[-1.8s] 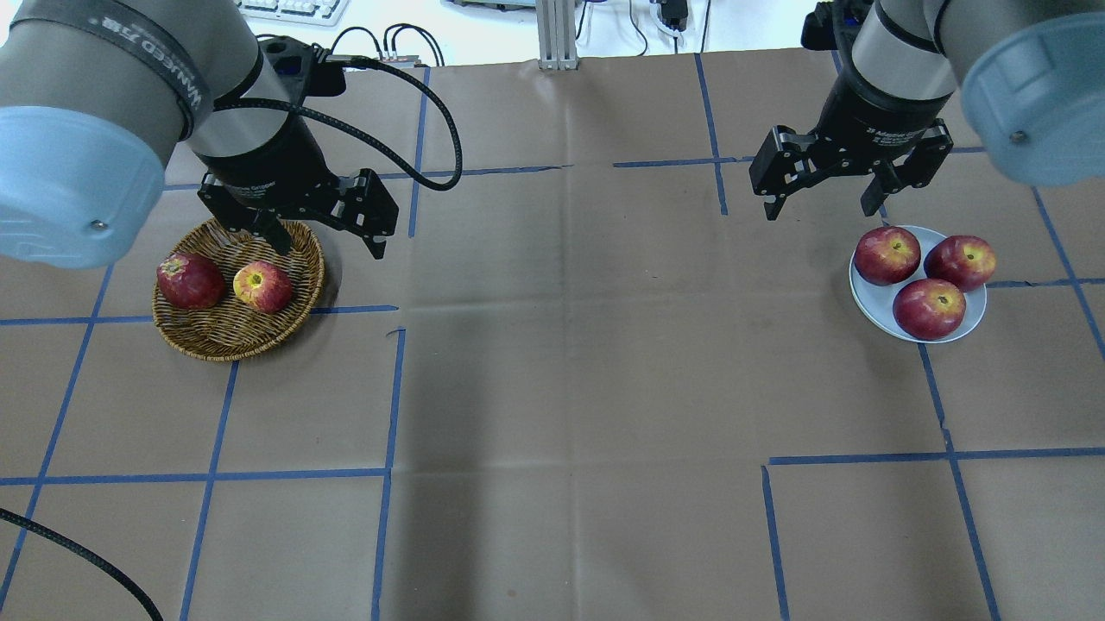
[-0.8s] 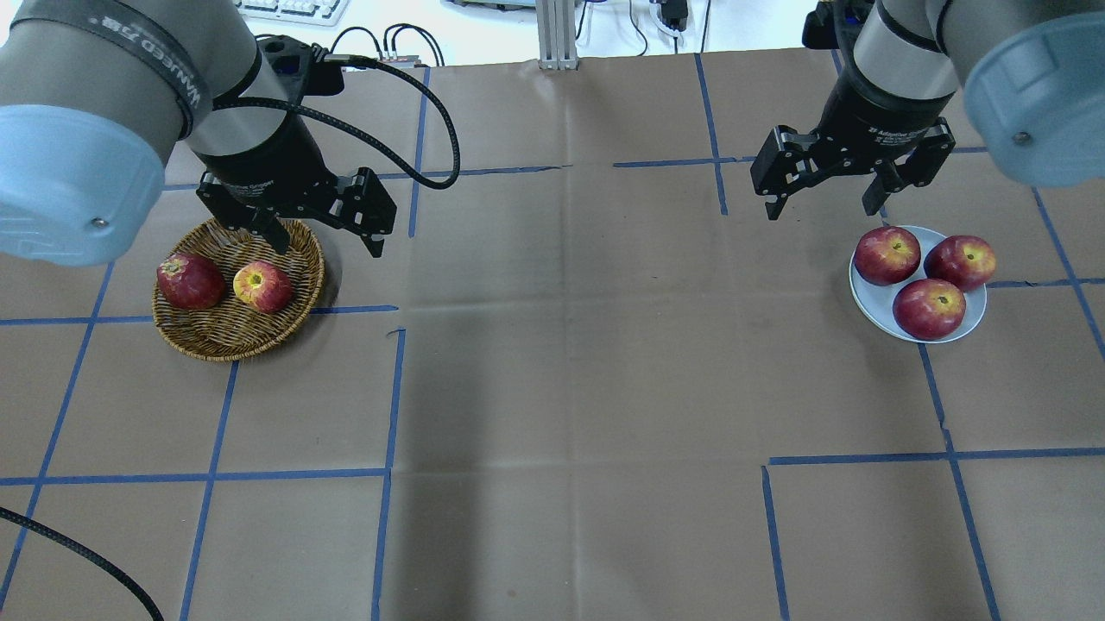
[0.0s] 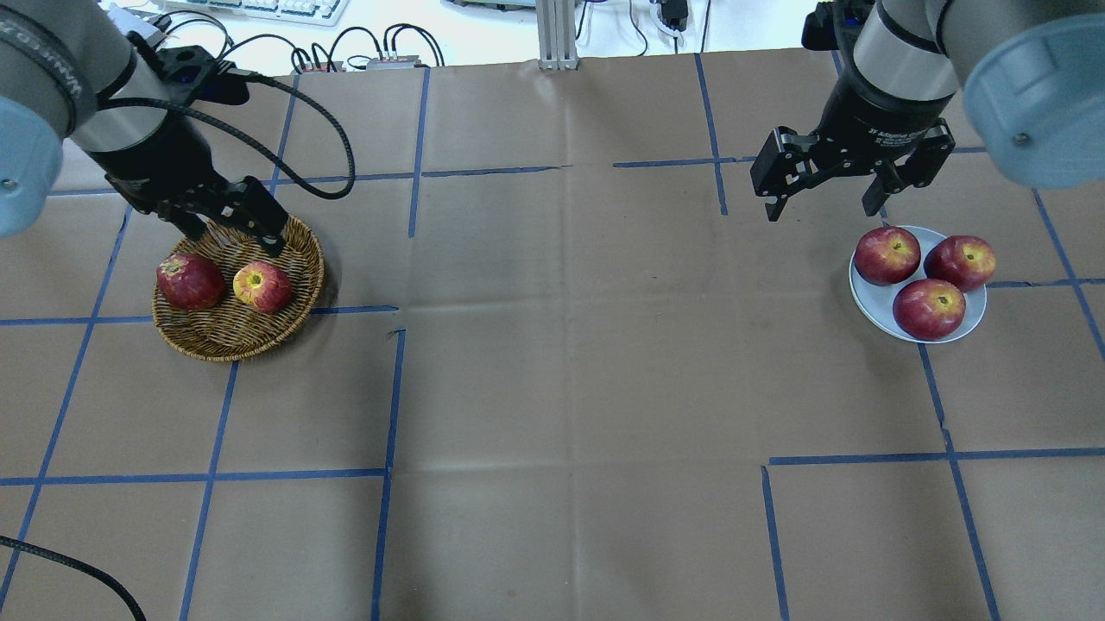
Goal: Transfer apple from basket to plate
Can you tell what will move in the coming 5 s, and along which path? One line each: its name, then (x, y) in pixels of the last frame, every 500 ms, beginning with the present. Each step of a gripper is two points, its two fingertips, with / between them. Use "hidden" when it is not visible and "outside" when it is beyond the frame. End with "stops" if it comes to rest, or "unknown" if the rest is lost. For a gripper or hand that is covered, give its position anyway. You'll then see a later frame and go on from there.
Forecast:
red-yellow apple: (262, 286) (262, 286) (262, 286) (262, 286) (262, 286) (261, 284) (259, 272) (294, 237) (401, 220) (493, 232) (538, 256)
robot's left gripper: (206, 234)/(280, 249) (181, 249)/(239, 270) (203, 257)/(254, 280) (217, 270)/(265, 292) (233, 281)/(278, 302) (244, 286)/(280, 303) (246, 277)/(274, 290) (285, 240)/(320, 249) (390, 218)/(431, 222) (494, 247)/(533, 251) (535, 268)/(571, 273)

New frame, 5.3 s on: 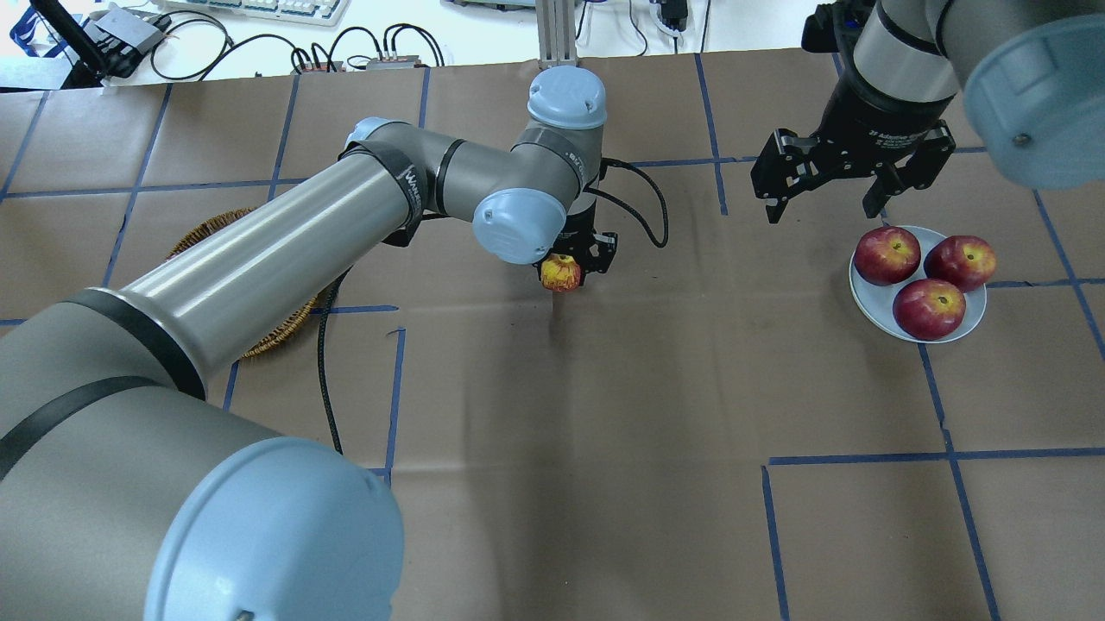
robot's left gripper: (542, 274)/(577, 279) (544, 282)/(579, 286) (545, 284)/(584, 288) (540, 272)/(590, 277) (477, 211)/(545, 215) (344, 167)/(426, 172) (298, 149)/(385, 154) (282, 142)/(371, 149) stops
robot's right gripper: (774, 214)/(864, 210) (775, 215)/(864, 211) (775, 215)/(864, 211) (775, 215)/(865, 211) (775, 215)/(865, 211) (772, 212)/(862, 209) (708, 205)/(793, 208) (593, 220)/(668, 224) (551, 239)/(616, 243) (535, 261)/(595, 263) (543, 286)/(601, 287)

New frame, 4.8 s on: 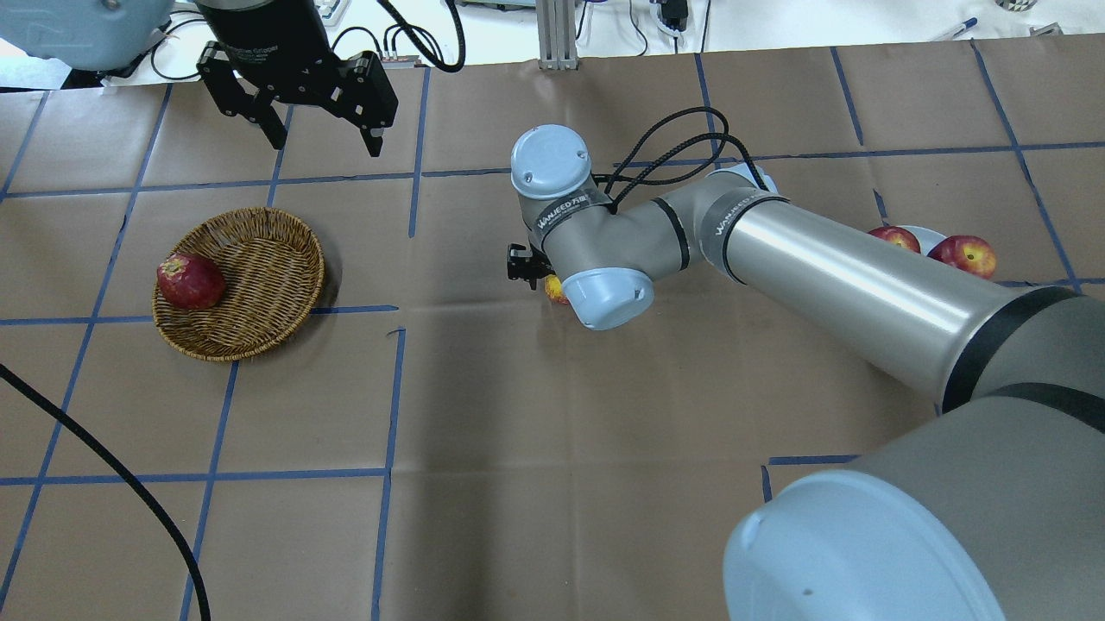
red-yellow apple: (568, 278) (569, 277) (587, 259) (627, 213) (791, 187) (946, 209) (956, 235) (960, 252) (954, 252) stops
robot's right gripper: (539, 280)/(598, 281) (550, 281)/(604, 282) (560, 266)/(597, 267) (603, 216)/(644, 217) (768, 191)/(814, 185) (914, 215)/(959, 206) (941, 249)/(982, 242) (934, 256)/(975, 249) (927, 258)/(971, 251) (927, 247)/(993, 236) (915, 210)/(990, 200)

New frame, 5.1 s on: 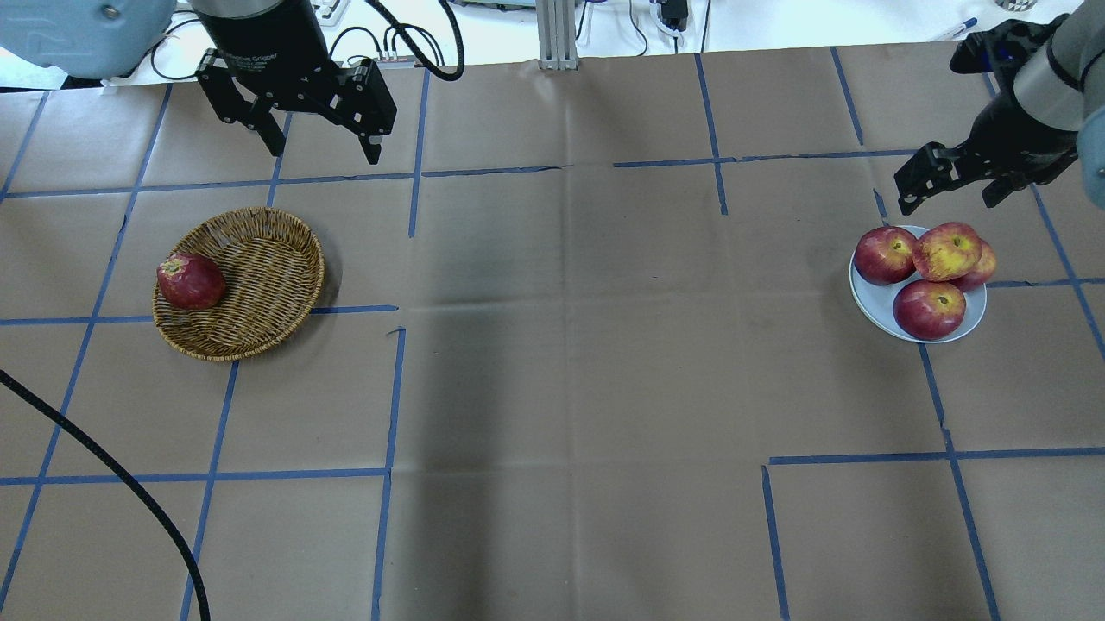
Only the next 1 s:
robot's right gripper: (907, 205)/(985, 198) (818, 194)/(906, 195) (757, 203)/(849, 203)

